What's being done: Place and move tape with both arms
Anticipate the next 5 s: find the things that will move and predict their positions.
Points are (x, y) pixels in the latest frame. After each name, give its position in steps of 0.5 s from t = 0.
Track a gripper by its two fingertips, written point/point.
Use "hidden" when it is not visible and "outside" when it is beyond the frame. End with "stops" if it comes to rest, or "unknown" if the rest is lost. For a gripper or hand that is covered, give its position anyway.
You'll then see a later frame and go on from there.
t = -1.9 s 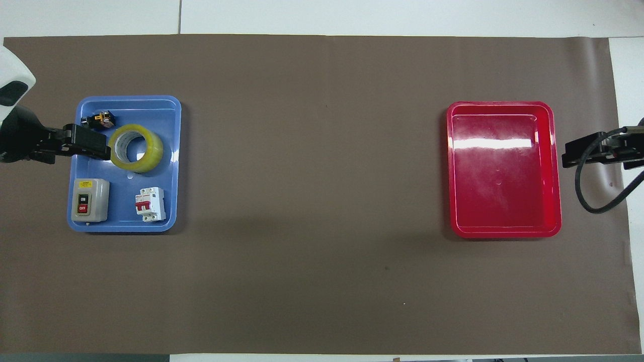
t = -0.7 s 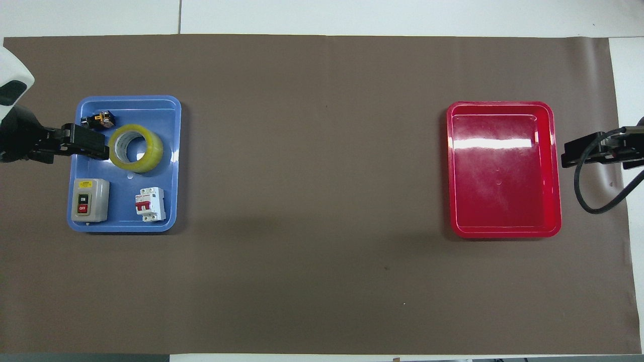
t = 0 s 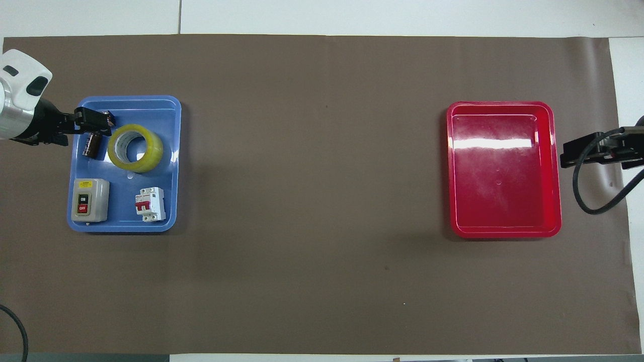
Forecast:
yellow tape roll: (136, 149) (136, 149) (137, 148) (153, 132) (219, 129) (313, 146) (325, 157) stops
robot's left gripper: (103, 129)/(62, 138) (111, 137)/(78, 146) (123, 148)/(101, 153) (117, 143)/(110, 144) (207, 121)/(198, 124) (311, 152)/(304, 155) (312, 160)/(304, 164) (274, 120)/(241, 138) (112, 137)/(58, 147) (93, 175)/(36, 181) (98, 173)/(43, 180)
robot's right gripper: (625, 161)/(566, 160) (624, 161)/(566, 160) (624, 161)/(566, 160) (624, 161)/(566, 160) (624, 161)/(566, 160) (624, 161)/(566, 160) (624, 161)/(566, 160) (624, 159)/(566, 158) (596, 154)/(541, 155) (453, 131)/(410, 139) (379, 148)/(342, 156)

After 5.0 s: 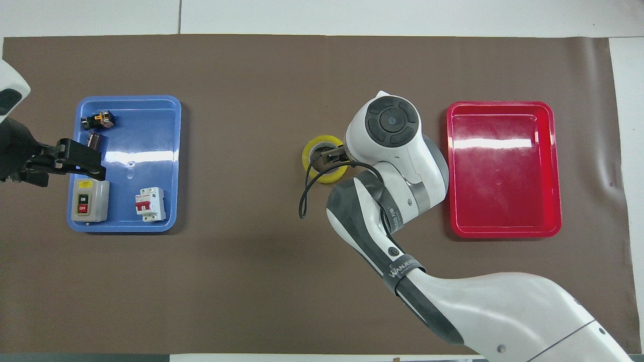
yellow tape roll: (325, 159) (325, 159) (330, 158) (386, 136) (455, 134) (503, 157) (500, 167) stops
robot's left gripper: (98, 173)/(43, 179) (79, 169)/(25, 178) (87, 169)/(32, 177) (92, 168)/(38, 175) stops
robot's right gripper: (374, 148)/(338, 157) (363, 148)/(329, 156) (357, 150)/(340, 155) (372, 137)/(364, 138) (502, 121)/(493, 124) (525, 152)/(518, 155) (522, 155)/(515, 158) (521, 158)/(514, 161) (531, 157)/(517, 163) (575, 146)/(534, 153) (622, 154)/(566, 150)

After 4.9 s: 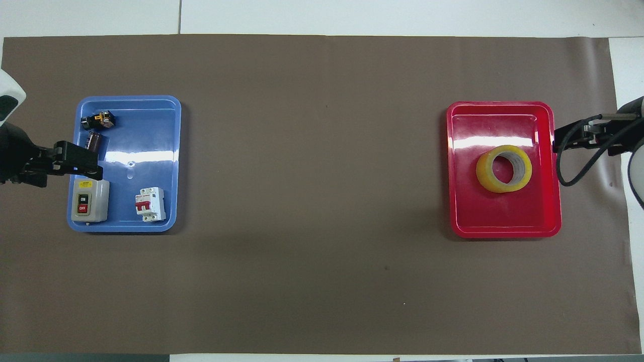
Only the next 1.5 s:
robot's right gripper: (613, 149)/(559, 146) outside/(598, 162) outside/(587, 159) (639, 162)/(578, 161)

